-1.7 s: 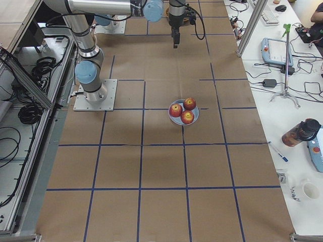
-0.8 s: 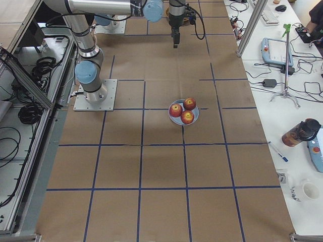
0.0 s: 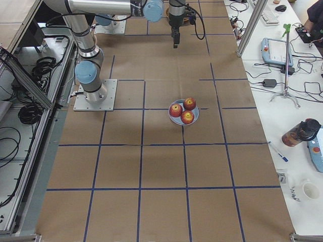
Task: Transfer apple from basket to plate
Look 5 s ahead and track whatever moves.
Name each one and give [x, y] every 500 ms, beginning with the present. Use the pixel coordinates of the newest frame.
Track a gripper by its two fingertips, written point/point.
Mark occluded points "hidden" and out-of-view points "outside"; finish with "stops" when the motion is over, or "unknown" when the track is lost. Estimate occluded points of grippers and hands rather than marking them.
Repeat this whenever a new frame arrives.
red-yellow apple: hidden hidden hidden hidden hidden hidden hidden [185, 31] [184, 36] [180, 47] [178, 51]
robot's left gripper: outside outside outside/[171, 2] [178, 3]/[177, 9] [180, 11]/[179, 16] [180, 16]/[179, 19] [184, 13]/[183, 17] [186, 21]/[186, 25] [181, 38]/[180, 41] [178, 47]/[177, 51] [176, 50]/[175, 54]

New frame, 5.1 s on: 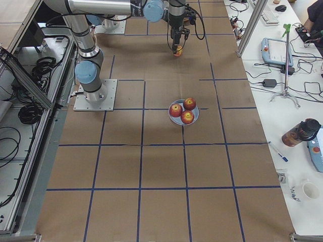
robot's left gripper: [176, 50]/[175, 54] [177, 43]/[175, 50] [175, 18]/[173, 25] outside outside outside stops
robot's right gripper: [173, 38]/[175, 48] [174, 38]/[175, 48] [174, 37]/[176, 47] [175, 36]/[177, 46] [177, 36]/[178, 44] [174, 40]/[175, 48] [174, 46]/[175, 54] [177, 45]/[178, 54] [177, 49]/[178, 57] [178, 51]/[179, 56] [184, 46]/[185, 51]

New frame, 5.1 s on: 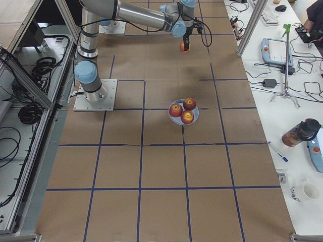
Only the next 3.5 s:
red-yellow apple: [185, 48] [186, 68] [187, 89] [187, 100] [185, 103] stops
robot's right gripper: [186, 48]/[187, 53] [190, 65]/[193, 71] [188, 91]/[192, 98] [185, 100]/[189, 106] [184, 102]/[188, 109] [186, 95]/[193, 106] [186, 67]/[191, 79] [174, 43]/[176, 54]

